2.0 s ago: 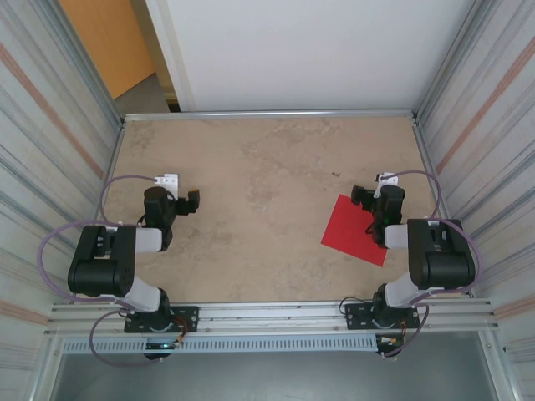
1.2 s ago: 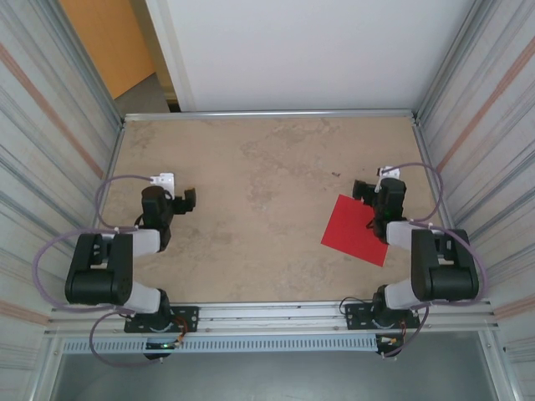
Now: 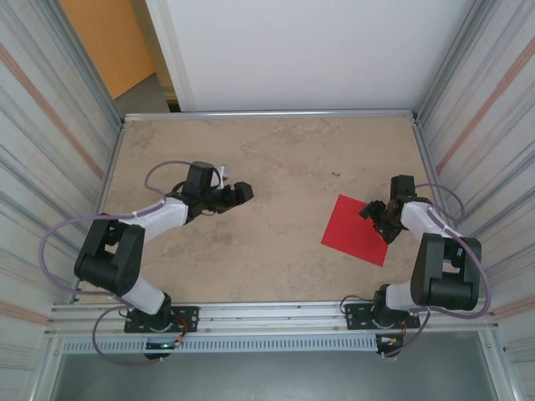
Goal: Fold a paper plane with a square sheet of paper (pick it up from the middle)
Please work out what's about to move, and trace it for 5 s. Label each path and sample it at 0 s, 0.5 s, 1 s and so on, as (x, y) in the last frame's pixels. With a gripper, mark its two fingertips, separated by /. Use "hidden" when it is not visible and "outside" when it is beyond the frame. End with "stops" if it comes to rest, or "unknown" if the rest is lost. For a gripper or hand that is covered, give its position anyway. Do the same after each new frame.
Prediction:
red square paper sheet: (359, 229) (326, 222) (284, 219) (277, 224) (277, 224) (276, 223) (276, 222) (273, 221) (270, 218) (266, 217) (262, 221)
robot's left gripper: (238, 201)/(253, 194) (247, 200)/(258, 194) (245, 201)/(254, 196) (254, 217)/(260, 214) (254, 221)/(259, 219) (254, 223)/(259, 220) (255, 223)/(259, 221) (256, 221)/(261, 218) (256, 220)/(264, 214) (255, 219)/(266, 210) (252, 221)/(259, 217)
robot's right gripper: (363, 217)/(379, 233) (349, 214)/(364, 227) (289, 208)/(304, 218) (295, 206)/(307, 214) (291, 213)/(300, 217) (292, 213)/(301, 217) (293, 215)/(300, 218) (284, 213)/(290, 216) (277, 213)/(282, 216) (273, 214)/(278, 217) (270, 216)/(276, 220)

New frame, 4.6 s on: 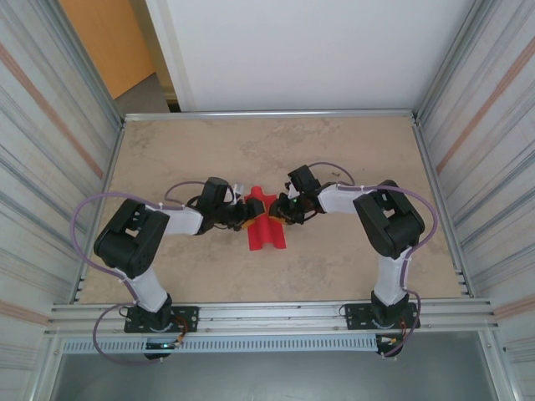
red square paper sheet: (265, 217) (262, 221) (259, 193) (265, 185) (279, 183) (293, 181) (295, 190) (276, 210) (269, 211) stops
robot's left gripper: (254, 219)/(265, 211) (252, 220)/(257, 216) (256, 189)/(258, 187) (260, 181)/(261, 179) (255, 183)/(256, 180) (237, 192)/(243, 182) (224, 203)/(234, 188) (232, 215)/(244, 202) (249, 216)/(262, 208) (254, 214)/(265, 209) (255, 215)/(263, 211)
robot's right gripper: (269, 215)/(275, 218) (276, 214)/(283, 218) (284, 183)/(296, 193) (272, 176)/(279, 184) (274, 180)/(277, 183) (292, 180)/(292, 180) (293, 174)/(294, 174) (268, 202)/(268, 203) (271, 204)/(271, 205) (273, 205)/(273, 206) (277, 203)/(282, 209)

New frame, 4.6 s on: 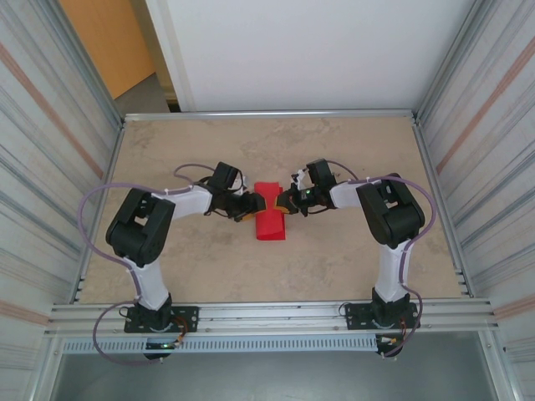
robot's left gripper: (254, 214)/(265, 209) (255, 215)/(263, 212) (255, 216)/(265, 214) (254, 218)/(267, 216) (254, 218)/(267, 216) (254, 219)/(267, 217) (254, 219)/(268, 217) (254, 219)/(268, 217) (254, 214)/(268, 212) (269, 198)/(276, 197) (273, 212)/(274, 212)
robot's right gripper: (273, 205)/(273, 206) (281, 199)/(287, 204) (292, 201)/(298, 205) (294, 200)/(300, 205) (293, 201)/(299, 205) (280, 207)/(286, 210) (276, 209)/(281, 212) (277, 212)/(280, 214) (280, 215)/(281, 215) stops

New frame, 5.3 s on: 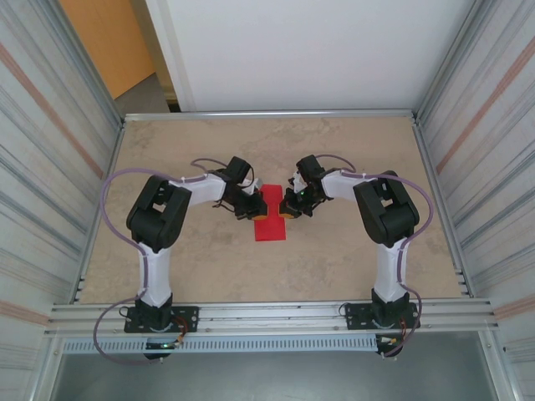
robot's left gripper: (266, 216)/(267, 215) (248, 209)/(248, 209) (266, 209)/(267, 208) (250, 199)/(251, 199) (264, 201)/(265, 201) (245, 187)/(246, 187) (269, 191)/(270, 191) (258, 183)/(259, 183) (260, 193)/(261, 193) (266, 219)/(267, 219) (254, 221)/(255, 220)

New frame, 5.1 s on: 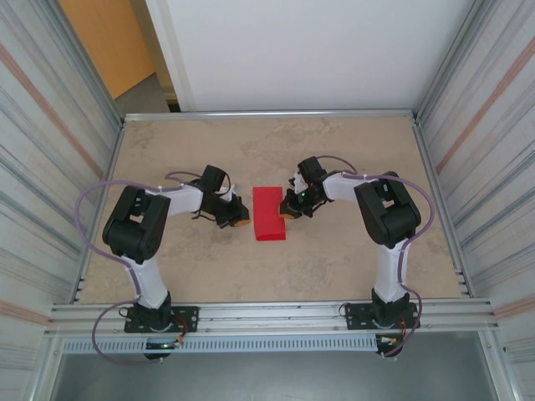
robot's left gripper: (250, 220)/(250, 220) (266, 227)/(267, 227) (257, 233)/(258, 232) (258, 235)/(260, 234) (252, 240)/(253, 240) (258, 218)/(260, 218) (266, 208)/(267, 207) stops
robot's right gripper: (281, 218)/(281, 218) (281, 218)/(281, 218) (281, 218)/(281, 218) (281, 218)/(281, 218) (281, 218)/(281, 218) (279, 213)/(281, 214) (290, 214)/(300, 218) (286, 227)/(294, 231) (284, 232)/(291, 236) (282, 231)/(288, 234) (286, 229)/(286, 230)

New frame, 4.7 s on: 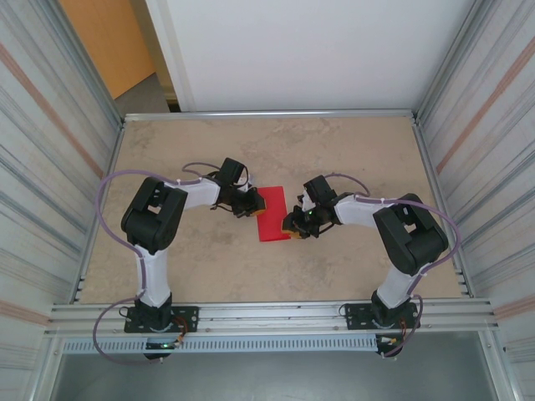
robot's left gripper: (263, 210)/(265, 209) (263, 208)/(265, 207) (263, 208)/(265, 207) (263, 208)/(265, 207) (263, 207)/(265, 207) (264, 207)/(265, 207) (264, 207)/(265, 207) (264, 207)/(265, 207) (264, 208)/(265, 207) (256, 202)/(258, 200) (245, 199)/(248, 197)
robot's right gripper: (282, 229)/(287, 232) (287, 229)/(287, 229) (278, 222)/(278, 222) (266, 215)/(267, 215) (267, 216)/(267, 216) (268, 218)/(268, 218) (267, 217)/(267, 217) (267, 217)/(267, 217) (267, 218)/(268, 218) (264, 215)/(268, 218) (261, 213)/(268, 217)

